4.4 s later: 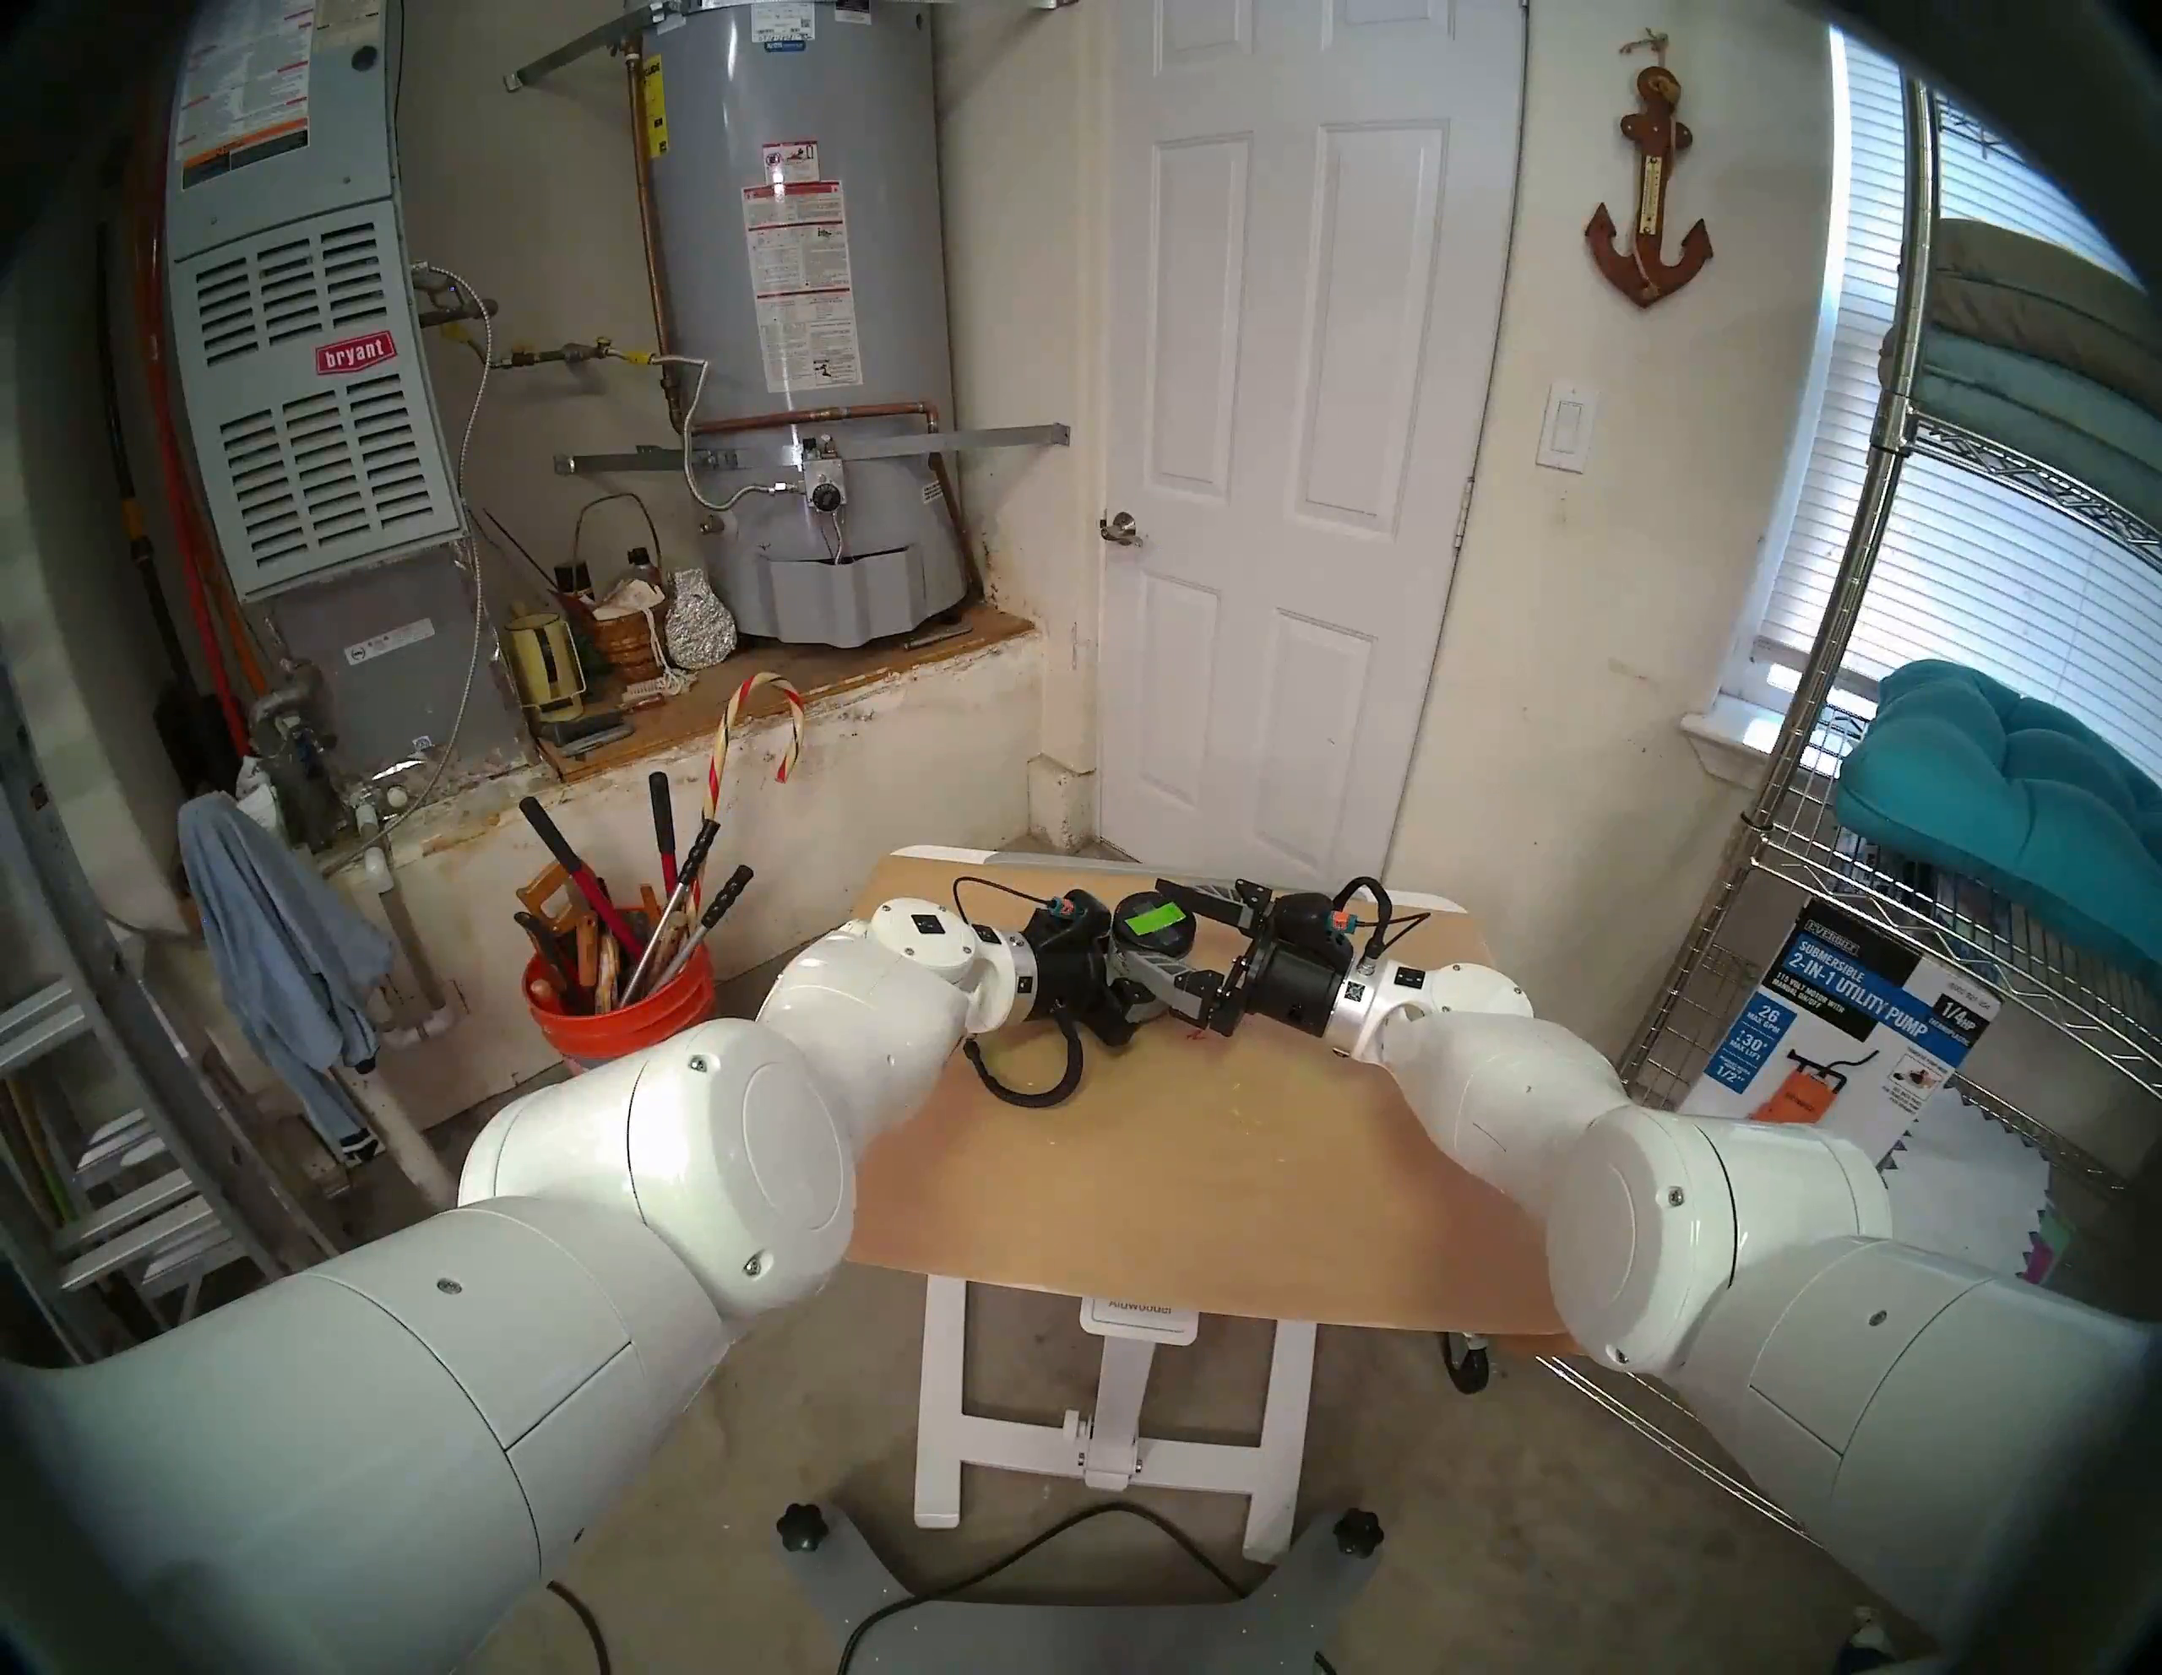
small white paint jar: (1152, 962) (1148, 962) (1148, 962) (1148, 962) (1148, 962) (1148, 962) (1155, 979) (1155, 996) (1151, 1003) stops
black jar lid with green tape: (1155, 922) (1152, 922) (1152, 922) (1152, 922) (1152, 922) (1152, 922) (1159, 939) (1162, 956) (1156, 963) stops
robot's left gripper: (1146, 953)/(1175, 990) (1146, 953)/(1175, 990) (1146, 953)/(1175, 990) (1146, 953)/(1176, 990) (1146, 953)/(1175, 990) (1146, 955)/(1175, 992) (1156, 975)/(1182, 1013) (1160, 991)/(1182, 1032) (1157, 997)/(1176, 1040) (1154, 1004)/(1170, 1048) (1149, 1011)/(1163, 1055)
robot's right gripper: (1162, 892)/(1122, 947) (1158, 888)/(1118, 945) (1159, 887)/(1118, 943) (1162, 896)/(1120, 949) (1160, 898)/(1119, 949) (1153, 911)/(1127, 941) (1158, 927)/(1135, 962) (1159, 944)/(1138, 981) (1152, 950)/(1134, 990) (1141, 960)/(1133, 1002) (1131, 968)/(1129, 1010)

